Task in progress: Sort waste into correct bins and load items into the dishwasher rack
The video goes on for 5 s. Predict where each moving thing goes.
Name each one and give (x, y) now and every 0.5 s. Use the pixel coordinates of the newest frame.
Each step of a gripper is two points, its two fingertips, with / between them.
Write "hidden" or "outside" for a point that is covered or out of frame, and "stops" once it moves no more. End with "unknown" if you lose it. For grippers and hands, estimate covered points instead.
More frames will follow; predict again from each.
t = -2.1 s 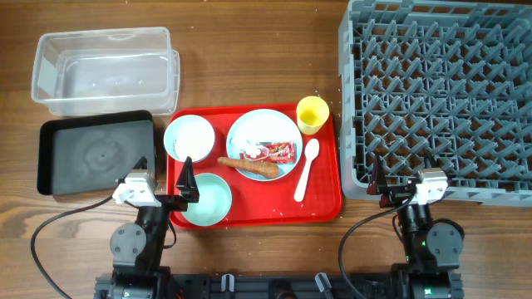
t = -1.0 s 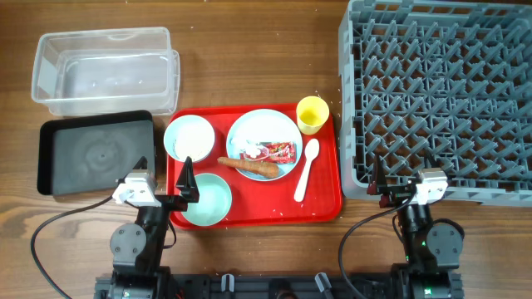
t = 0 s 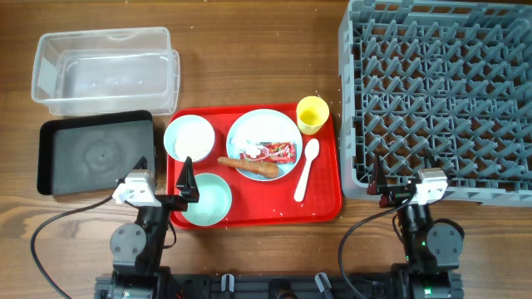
yellow cup: (313, 115) (313, 115) (313, 115) (313, 115) (313, 115) (313, 115) (313, 115) (313, 115) (310, 114) (302, 106) (291, 93)
robot's left gripper: (146, 158)/(188, 158) (146, 158)/(188, 158) (145, 159)/(187, 159) (143, 163)/(185, 158) (154, 155)/(196, 149) (169, 129)/(209, 123) (249, 86)/(288, 89) (287, 105)/(312, 111) (296, 108)/(297, 108) (285, 104)/(285, 104) (280, 96)/(280, 96)
robot's right gripper: (377, 155)/(423, 151) (377, 155)/(423, 151) (375, 158)/(418, 157) (379, 138)/(426, 137) (367, 139)/(410, 137) (367, 139)/(410, 138) (375, 146)/(417, 156) (375, 146)/(417, 157) (375, 147)/(417, 157) (379, 138)/(422, 149) (333, 121)/(357, 109)

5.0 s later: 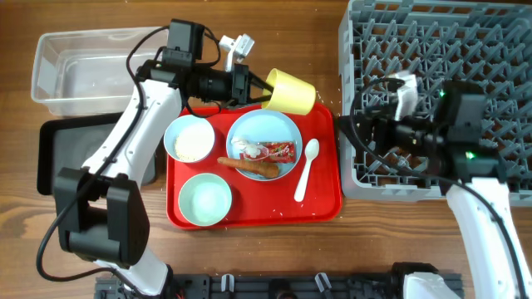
yellow cup: (289, 92) (309, 99) (321, 102) (333, 101) (344, 100) (394, 112) (468, 135) (490, 145) hidden hidden (494, 145)
robot's left gripper: (278, 95)/(278, 95) (301, 102)/(301, 102) (314, 105)/(314, 105) (314, 105)/(314, 105) (269, 98)/(281, 93) (174, 104)/(195, 93) (169, 104)/(191, 94) (169, 104)/(191, 94) (168, 107)/(192, 96) (165, 116)/(195, 102) (165, 116)/(195, 102)
robot's right gripper: (335, 121)/(362, 110) (327, 121)/(336, 99) (321, 123)/(326, 105) (321, 120)/(326, 106) (326, 111)/(339, 104) (420, 112)/(447, 122) (493, 142)/(515, 164) (490, 121)/(521, 152) (477, 107)/(505, 136) (338, 127)/(375, 129) (295, 160)/(327, 162)

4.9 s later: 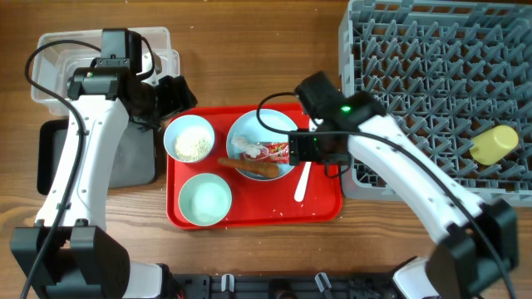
white plastic spoon: (307, 169) (307, 169) (307, 169) (310, 172) (312, 173) (328, 161) (354, 142) (360, 143) stops
robot's left gripper: (165, 116)/(195, 102) (165, 116)/(195, 102) (165, 116)/(195, 102) (165, 116)/(195, 102) (165, 116)/(195, 102) (165, 116)/(195, 102) (165, 116)/(195, 102) (165, 116)/(196, 101) (222, 128)/(260, 114) (237, 145)/(268, 132) (243, 148)/(263, 140)
robot's right gripper: (294, 158)/(326, 158) (300, 164)/(327, 169) (305, 167)/(324, 171) (310, 171)/(324, 174) (313, 168)/(315, 168) (315, 159)/(316, 159) (374, 111)/(375, 111) (360, 115)/(379, 114) (355, 125)/(376, 123) stops

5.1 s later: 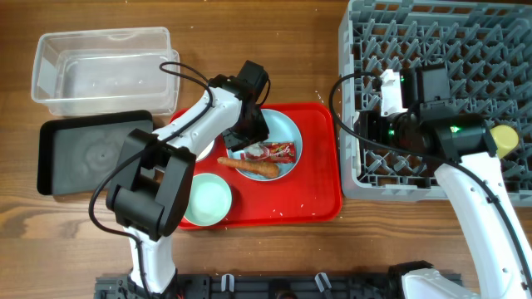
crumpled white tissue: (249, 146) (247, 133) hidden hidden (146, 78) stops
carrot: (249, 167) (249, 167) (249, 167) (249, 167) (249, 167) (249, 167) (249, 167) (249, 166) (249, 164) (246, 157) (190, 142)
robot's left gripper: (245, 146)/(259, 141) (246, 130)/(246, 130) (128, 45)/(137, 38) (126, 57)/(146, 41) (177, 89)/(205, 71) (245, 157)/(283, 138) (252, 174)/(282, 150) (251, 169)/(275, 150) (256, 162)/(270, 150) (258, 161)/(266, 155) (223, 126)/(230, 122)

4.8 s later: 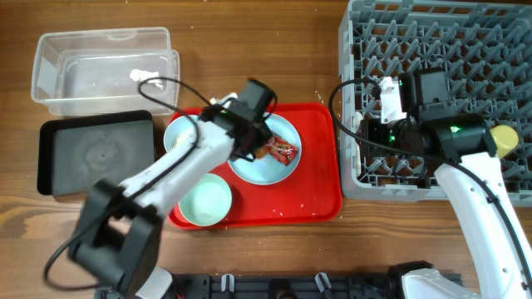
carrot: (241, 149) (112, 133) (97, 146) (88, 154) (88, 154) (88, 154) (88, 154) (88, 154) (88, 154) (88, 154) hidden
red snack wrapper: (273, 146) (273, 146) (273, 146) (273, 146) (273, 146) (276, 145) (159, 70) (140, 85) hidden hidden (141, 92)
robot's left gripper: (251, 144)/(258, 139) (123, 130)/(127, 122) (88, 168)/(94, 149) (136, 118)/(153, 94) (254, 149)/(279, 135) (271, 143)/(271, 143) (156, 64)/(156, 64) (115, 69)/(127, 55) (164, 131)/(183, 119) (199, 156)/(223, 148) (146, 153)/(169, 135)
robot's right gripper: (357, 138)/(378, 136) (357, 138)/(378, 136) (357, 138)/(378, 136) (357, 137)/(378, 135) (357, 137)/(378, 135) (357, 137)/(378, 135) (357, 137)/(378, 135) (357, 136)/(378, 135) (357, 136)/(378, 135) (342, 136)/(362, 134) (296, 146)/(313, 144)

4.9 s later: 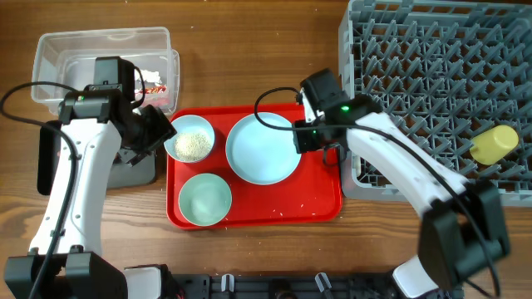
light blue plate: (263, 148) (265, 148) (281, 123) (476, 27) hidden hidden hidden hidden (525, 68) stops
mint green bowl: (205, 199) (205, 199) (205, 199) (205, 199) (205, 199) (205, 199) (205, 199) (205, 199) (206, 199) (237, 167) (281, 119)
robot's right gripper: (296, 141)/(313, 138) (298, 150)/(302, 150) (318, 120)/(319, 120) (527, 37)/(527, 37) outside outside (491, 66)/(523, 65) (377, 94)/(404, 92) (236, 180)/(258, 171) (235, 194)/(235, 193) (410, 43)/(411, 43)

